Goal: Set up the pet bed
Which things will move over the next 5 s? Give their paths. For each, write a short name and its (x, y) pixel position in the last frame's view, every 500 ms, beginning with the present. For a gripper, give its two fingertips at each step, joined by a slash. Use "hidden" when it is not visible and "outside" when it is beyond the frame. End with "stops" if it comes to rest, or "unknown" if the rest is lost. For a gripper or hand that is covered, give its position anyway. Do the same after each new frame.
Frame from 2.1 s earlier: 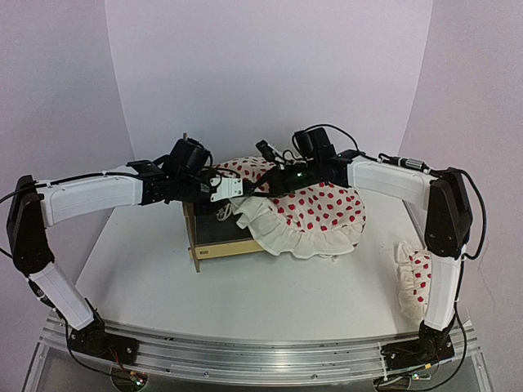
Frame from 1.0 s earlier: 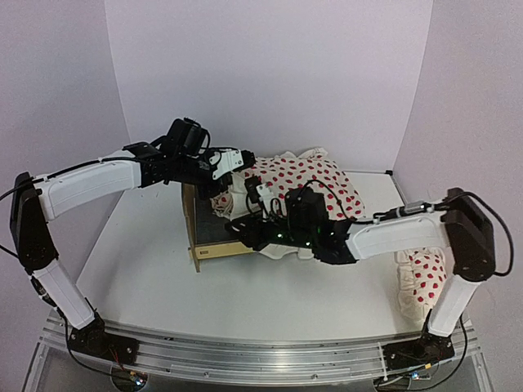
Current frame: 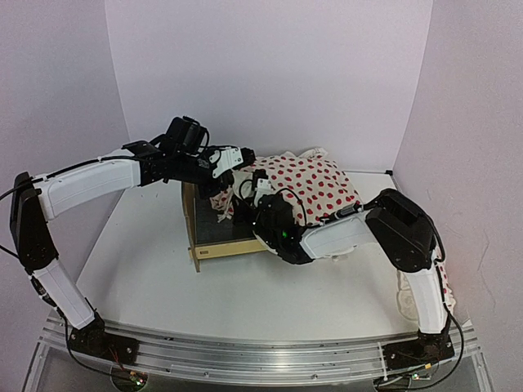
robot's left gripper: (236, 182)/(236, 182) (236, 182)/(236, 182) (233, 186)/(233, 187) (230, 201)/(230, 202) (236, 197)/(236, 198) (244, 202)/(244, 203) (250, 199)/(250, 200) (250, 198)/(250, 198) (250, 197)/(250, 198) (250, 197)/(250, 197) (251, 193)/(251, 193)
robot's right gripper: (234, 198)/(239, 198) (235, 207)/(235, 207) (234, 221)/(234, 221) (235, 266)/(241, 264) (229, 231)/(234, 230) (260, 218)/(264, 218) (262, 221)/(269, 219) (249, 231)/(256, 230) (248, 227)/(252, 226) (240, 223)/(240, 223) (237, 217)/(238, 217)

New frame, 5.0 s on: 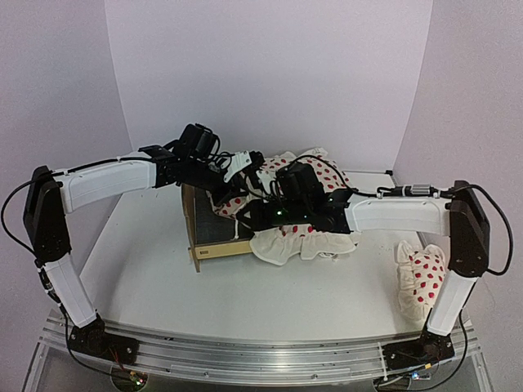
large strawberry-print ruffled cushion: (291, 204) (291, 204) (291, 205) (292, 205) (291, 205) (288, 205) (289, 210) (291, 219) stops
wooden pet bed frame: (265, 206) (265, 206) (265, 206) (265, 206) (264, 206) (261, 207) (260, 211) (258, 221) stops
robot's left gripper: (251, 193)/(251, 193) (248, 194)/(248, 195) (244, 197)/(245, 198) (243, 199)/(243, 200) (236, 202)/(236, 203) (226, 202)/(226, 202) (227, 206)/(227, 207) (226, 210)/(229, 221) (230, 203)/(232, 220) (236, 259)/(234, 271) (236, 259)/(235, 274)
robot's right gripper: (237, 217)/(238, 217) (239, 227)/(240, 227) (248, 227)/(249, 226) (248, 231)/(248, 231) (237, 237)/(245, 235) (228, 237)/(233, 236) (232, 244)/(233, 244) (237, 259)/(240, 258) (238, 256)/(245, 254) (240, 250)/(248, 248) (248, 232)/(256, 232)

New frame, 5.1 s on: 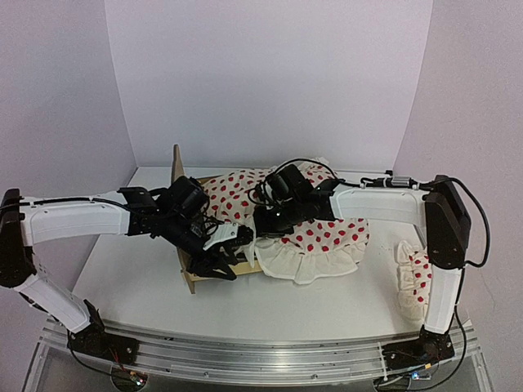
robot's left gripper: (236, 263)/(234, 278) (230, 251)/(236, 269) (227, 261)/(232, 271) (235, 260)/(236, 271) (224, 248)/(224, 254) (220, 264)/(218, 269) (224, 262)/(222, 266) (222, 248)/(219, 256) (220, 254)/(216, 264) (218, 262)/(215, 268) (228, 269)/(222, 277)

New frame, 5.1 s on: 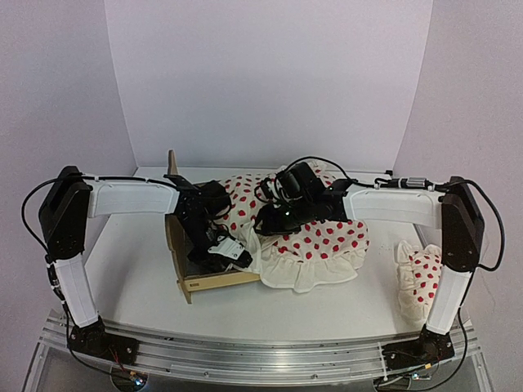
large strawberry-print ruffled cushion: (292, 226) (291, 227) (291, 227) (291, 227) (291, 227) (291, 227) (290, 225) (285, 219) (280, 214) stops
wooden pet bed frame: (257, 229) (257, 230) (257, 231) (257, 232) (257, 232) (257, 232) (257, 230) (254, 223) (253, 216) stops
robot's left gripper: (229, 269)/(222, 278) (232, 265)/(223, 279) (225, 262)/(214, 279) (223, 264)/(211, 282) (227, 263)/(218, 281) (231, 252)/(226, 271) (233, 246)/(229, 266) (232, 240)/(230, 257) (225, 256)/(221, 274) (233, 227)/(233, 251) (238, 215)/(242, 233)
robot's right gripper: (253, 229)/(262, 229) (253, 228)/(262, 228) (258, 219)/(267, 219) (268, 244)/(278, 240) (267, 297)/(275, 286) (237, 305)/(246, 298) (235, 287)/(245, 282) (233, 269)/(233, 269) (231, 296)/(231, 296) (219, 323)/(219, 323) (221, 328)/(221, 327)

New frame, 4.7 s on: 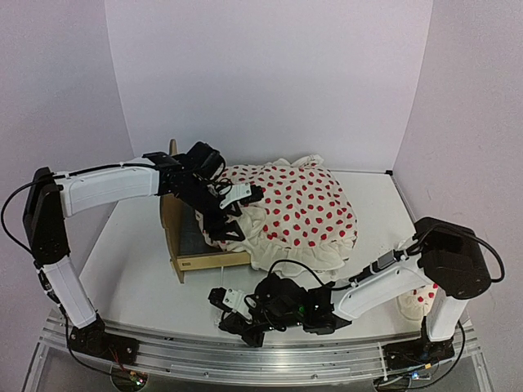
large strawberry-print ruffled cushion: (279, 213) (279, 213) (274, 212) (262, 216) (259, 218) (259, 218) (260, 217) stops
robot's left gripper: (240, 216)/(243, 240) (236, 226)/(236, 226) (201, 216)/(201, 217) (178, 249)/(178, 250) (184, 253)/(171, 270) (197, 241)/(190, 269) (190, 247)/(189, 255) (190, 228)/(190, 229) (182, 246)/(182, 246) (191, 242)/(191, 243) (197, 226)/(197, 226)
robot's right gripper: (220, 327)/(220, 327) (220, 326)/(221, 326) (205, 313)/(205, 313) (212, 322)/(214, 317) (269, 240)/(286, 234) (324, 242)/(343, 243) (334, 241)/(334, 241) (340, 229)/(341, 229) (331, 230)/(335, 231) (310, 238)/(328, 232) (244, 302)/(254, 292)

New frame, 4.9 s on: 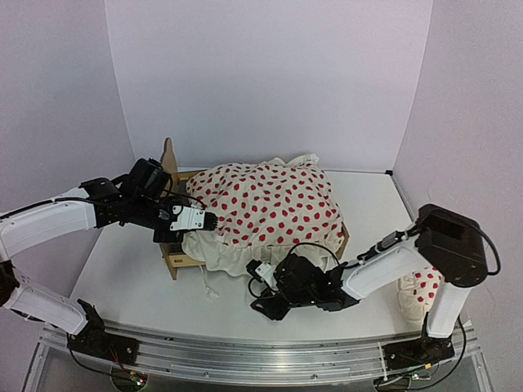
robot's left gripper: (196, 229)/(196, 230) (199, 220)/(199, 220) (199, 220)/(199, 220) (199, 220)/(199, 221) (199, 222)/(199, 223) (200, 222)/(200, 222) (201, 224)/(201, 224) (194, 235)/(194, 236) (194, 237)/(194, 237) (187, 247)/(187, 248) (188, 250)/(179, 274)
robot's right gripper: (252, 304)/(262, 294) (218, 275)/(233, 265) (229, 235)/(246, 226) (238, 245)/(253, 234) (240, 245)/(241, 245) (242, 262)/(242, 262) (257, 274)/(268, 264) (231, 284)/(244, 272) (220, 287)/(234, 276) (225, 284)/(225, 284) (218, 296)/(218, 295)

